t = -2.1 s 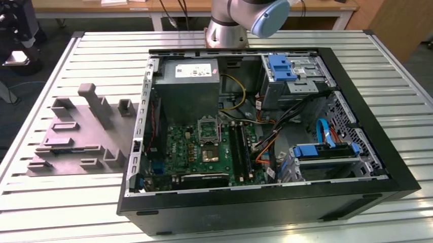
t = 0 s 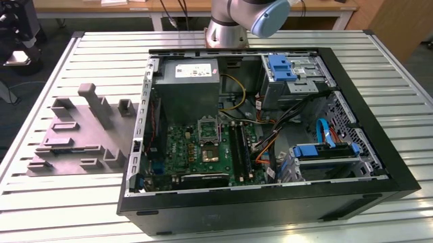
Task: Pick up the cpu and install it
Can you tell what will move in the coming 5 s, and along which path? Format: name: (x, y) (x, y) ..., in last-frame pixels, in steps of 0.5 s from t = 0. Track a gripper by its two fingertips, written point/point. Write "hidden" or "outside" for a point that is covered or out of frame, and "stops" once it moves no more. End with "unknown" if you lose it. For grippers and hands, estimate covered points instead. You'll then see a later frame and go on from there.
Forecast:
silver square CPU: (19, 58) (20, 58) (21, 58) (22, 58) (23, 58) (24, 58) (24, 58) (26, 58) stops
gripper: (36, 65)/(14, 67) (37, 65)/(14, 67) (38, 65)/(15, 67) (40, 65)/(17, 67) (41, 65)/(18, 67) (41, 65)/(18, 67) (41, 65)/(18, 67) (43, 65)/(20, 66) stops

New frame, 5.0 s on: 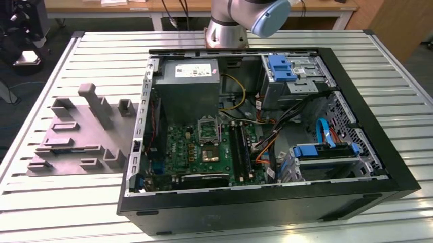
silver square CPU: (28, 58) (29, 58) (29, 58) (31, 58) (33, 58) (35, 58) (37, 58) (39, 58) (41, 58) stops
gripper: (46, 65)/(23, 66) (46, 65)/(23, 66) (46, 65)/(24, 66) (46, 65)/(24, 66) (49, 65)/(27, 66) (52, 64)/(30, 66) (54, 64)/(32, 66) (56, 64)/(34, 66) stops

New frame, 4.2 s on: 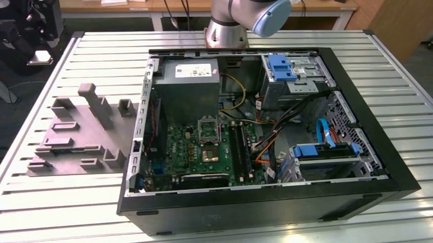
silver square CPU: (41, 58) (42, 58) (43, 58) (44, 57) (46, 57) (47, 57) (48, 57) (49, 57) stops
gripper: (58, 64)/(35, 66) (59, 64)/(36, 66) (60, 64)/(37, 66) (61, 64)/(38, 65) (62, 64)/(40, 65) (63, 64)/(41, 65) (65, 64)/(42, 65) (66, 64)/(43, 65) stops

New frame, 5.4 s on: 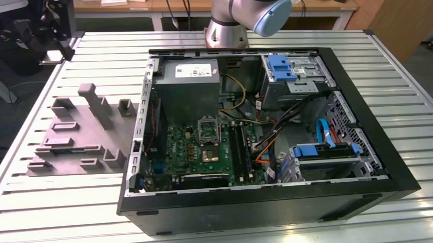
silver square CPU: (53, 57) (54, 57) (55, 57) (56, 57) (58, 57) (60, 57) (62, 57) (63, 57) (65, 57) stops
gripper: (69, 63)/(47, 65) (70, 63)/(48, 65) (71, 63)/(49, 65) (72, 63)/(49, 65) (73, 63)/(50, 65) (75, 63)/(53, 65) (77, 63)/(55, 65) (79, 63)/(56, 64) (80, 63)/(58, 64) stops

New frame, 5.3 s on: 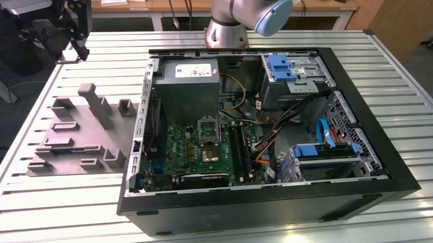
silver square CPU: (68, 57) (70, 57) (72, 57) (73, 57) (75, 57) (77, 56) (78, 56) (80, 56) (82, 56) (85, 56) (87, 56)
gripper: (84, 63)/(62, 64) (86, 63)/(64, 64) (88, 62)/(65, 64) (89, 62)/(67, 64) (91, 62)/(68, 64) (92, 62)/(70, 64) (94, 62)/(72, 64) (95, 62)/(73, 64) (97, 62)/(75, 63) (100, 62)/(78, 63) (103, 62)/(80, 63)

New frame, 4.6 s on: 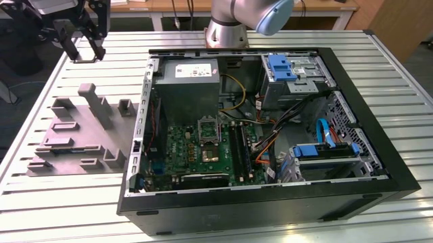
silver square CPU: (85, 56) (88, 56) (90, 56) (93, 56) (93, 56) (93, 57) (95, 59) (103, 59) (110, 59) (115, 59) (119, 59)
gripper: (101, 62)/(78, 63) (103, 62)/(81, 63) (106, 62)/(83, 63) (108, 61)/(86, 63) (109, 61)/(86, 63) (109, 62)/(86, 63) (109, 64)/(87, 66) (118, 64)/(95, 66) (124, 64)/(102, 65) (129, 63)/(107, 65) (134, 63)/(112, 65)

